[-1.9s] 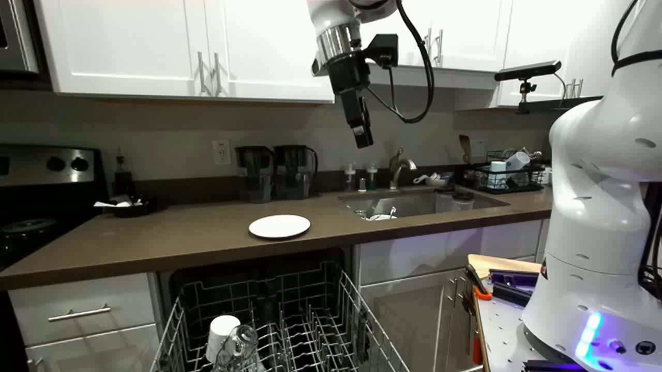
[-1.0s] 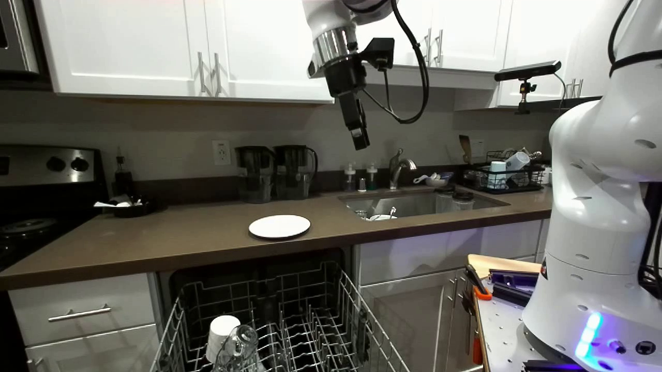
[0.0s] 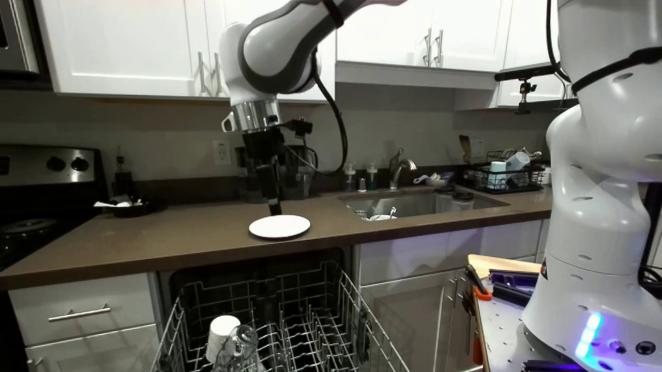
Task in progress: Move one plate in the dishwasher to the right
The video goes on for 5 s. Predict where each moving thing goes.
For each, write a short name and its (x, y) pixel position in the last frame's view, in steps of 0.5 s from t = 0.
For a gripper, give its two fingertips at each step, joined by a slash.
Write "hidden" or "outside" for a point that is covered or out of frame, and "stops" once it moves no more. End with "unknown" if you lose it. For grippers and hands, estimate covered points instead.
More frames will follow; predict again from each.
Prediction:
gripper: (280, 201)/(277, 214) (259, 226)/(257, 241) (248, 244)/(245, 263) (226, 288)/(219, 314) (221, 314)/(213, 344) (225, 334)/(218, 367) (216, 357)/outside (212, 363)/outside (209, 368)/outside (208, 366)/outside (203, 366)/outside

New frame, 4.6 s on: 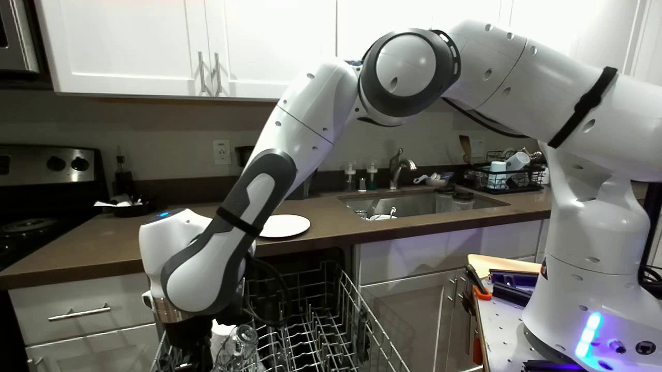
gripper: (207, 366)/outside (204, 368)/outside outside outside outside outside (218, 371)/outside (221, 369)/outside outside outside outside

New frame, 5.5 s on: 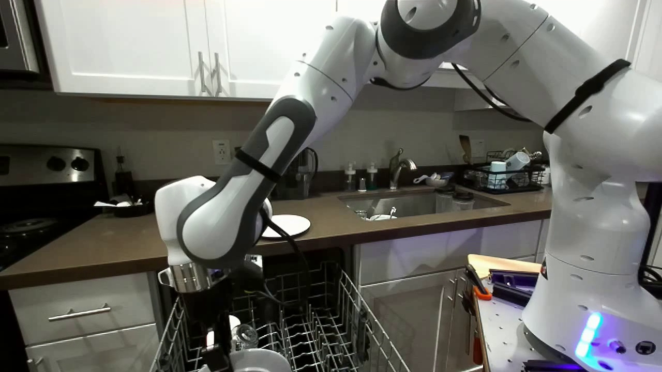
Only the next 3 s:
white plate: (250, 369) (260, 361) (293, 364) (331, 368) hidden hidden hidden
gripper: outside (246, 350)/(246, 354) (279, 356)/(279, 360) (312, 362)/(312, 366) (319, 361)/(320, 365) (313, 355)/(313, 360) (306, 345)/(308, 365)

